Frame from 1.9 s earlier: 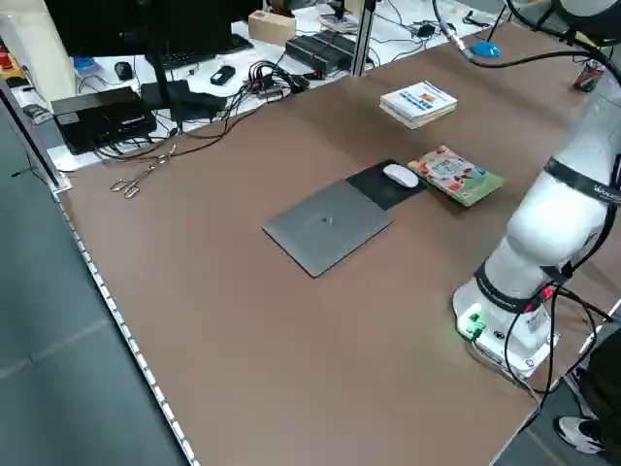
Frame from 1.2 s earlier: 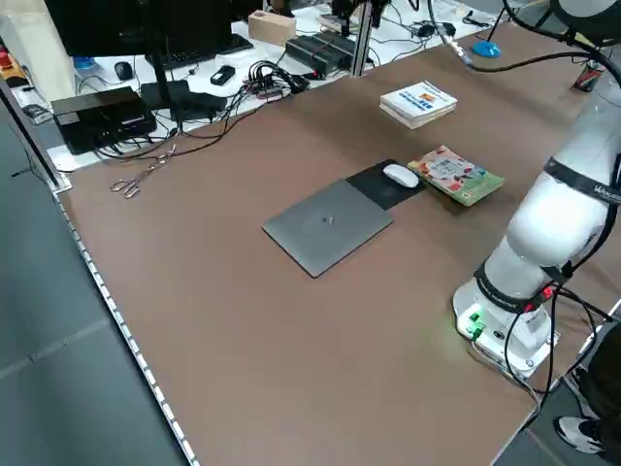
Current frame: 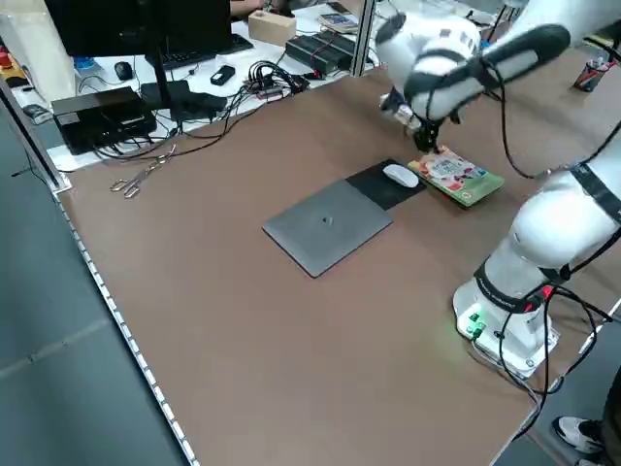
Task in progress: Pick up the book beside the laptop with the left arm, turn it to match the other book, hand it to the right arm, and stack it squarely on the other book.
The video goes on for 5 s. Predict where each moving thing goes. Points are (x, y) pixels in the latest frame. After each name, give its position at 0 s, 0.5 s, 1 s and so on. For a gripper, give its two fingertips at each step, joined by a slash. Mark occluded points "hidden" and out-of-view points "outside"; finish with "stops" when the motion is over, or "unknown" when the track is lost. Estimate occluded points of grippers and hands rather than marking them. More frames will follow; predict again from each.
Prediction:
colourful green-edged book: (456, 175) (456, 175) (456, 175) (456, 174) (455, 171) (451, 162) (445, 145) (439, 129) (431, 114) (422, 103) (413, 92)
robot's left gripper: (452, 124)/(434, 152) (455, 160)/(439, 187) (462, 181)/(446, 206) (463, 180)/(449, 205) (466, 177)/(453, 199) (459, 182)/(455, 188) (446, 166)/(442, 171) (435, 131)/(431, 135) (427, 102)/(423, 106) (413, 85)/(408, 87) (401, 82)/(396, 84)

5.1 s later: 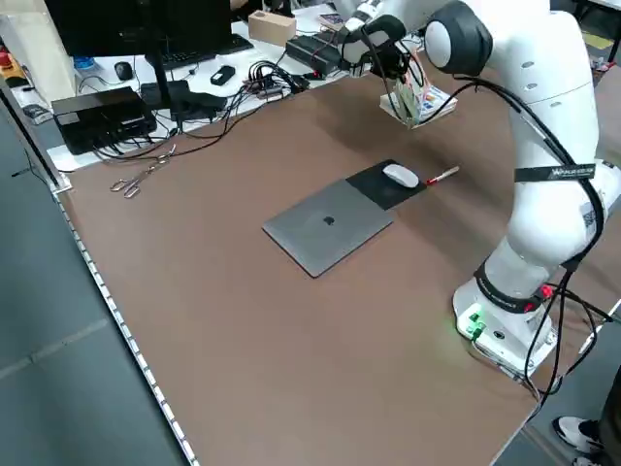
colourful green-edged book: (411, 89) (412, 89) (412, 89) (412, 87) (411, 85) (417, 86) (421, 87) (423, 88) (424, 90) (425, 94) (425, 98)
robot's left gripper: (401, 81)/(397, 83) (408, 73)/(404, 74) (404, 86)/(400, 86) (397, 88)/(394, 87) (393, 81)/(389, 79) (396, 88)/(392, 87) (400, 89)/(397, 87) (402, 89)/(399, 88) (402, 91)/(398, 90) (408, 92)/(395, 86) (412, 70)/(395, 68)

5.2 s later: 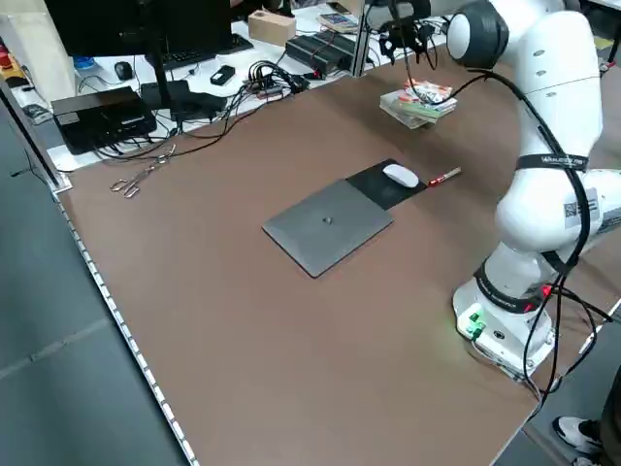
robot's left gripper: (415, 62)/(392, 64) (413, 38)/(383, 46) (401, 14)/(372, 24) (394, 20)/(367, 30) (383, 2)/(354, 10) (378, 5)/(350, 13) (379, 18)/(353, 26) stops
robot's right gripper: outside (474, 22)/(474, 22) (437, 54)/(436, 54) (424, 67)/(424, 67) (418, 79)/(418, 79) (416, 87)/(416, 87) (416, 89)/(415, 89) (416, 91)/(415, 90) (416, 90)/(416, 89) (420, 88)/(419, 87) (422, 87)/(422, 87)

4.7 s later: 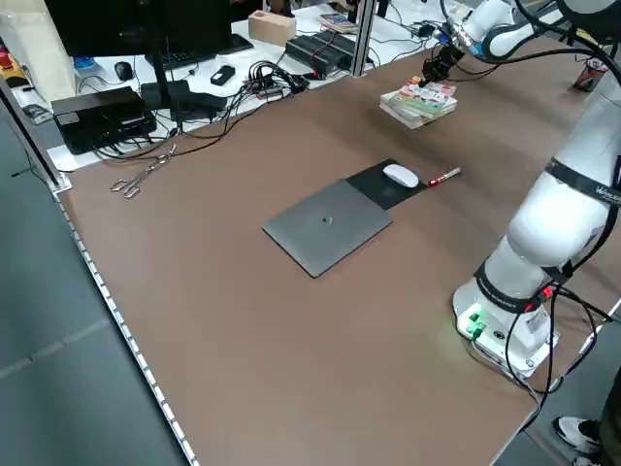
robot's right gripper: (420, 88)/(419, 87) (424, 87)/(423, 87) (424, 87)/(424, 87) (426, 89)/(426, 88) (427, 90)/(427, 89) (428, 89)/(428, 89) (423, 83)/(422, 83) (414, 98)/(413, 98) (405, 100)/(405, 99) stops

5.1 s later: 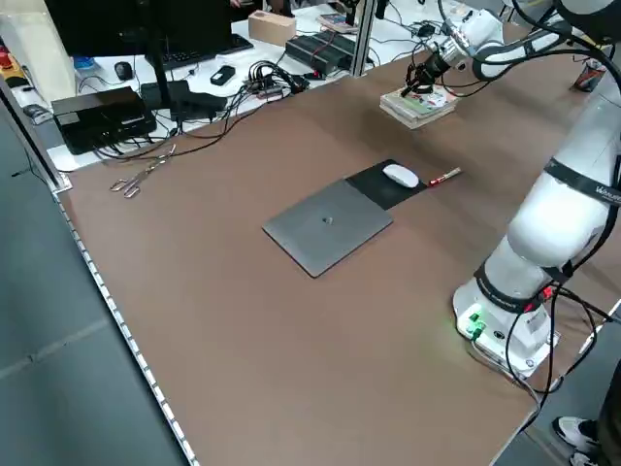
robot's right gripper: (402, 96)/(401, 96) (401, 98)/(400, 97) (399, 98)/(399, 97) (399, 98)/(398, 97) (399, 98)/(398, 97) (398, 98)/(397, 97) (398, 98)/(397, 97) (399, 91)/(398, 90) (414, 53)/(413, 53) (452, 27)/(448, 25) outside

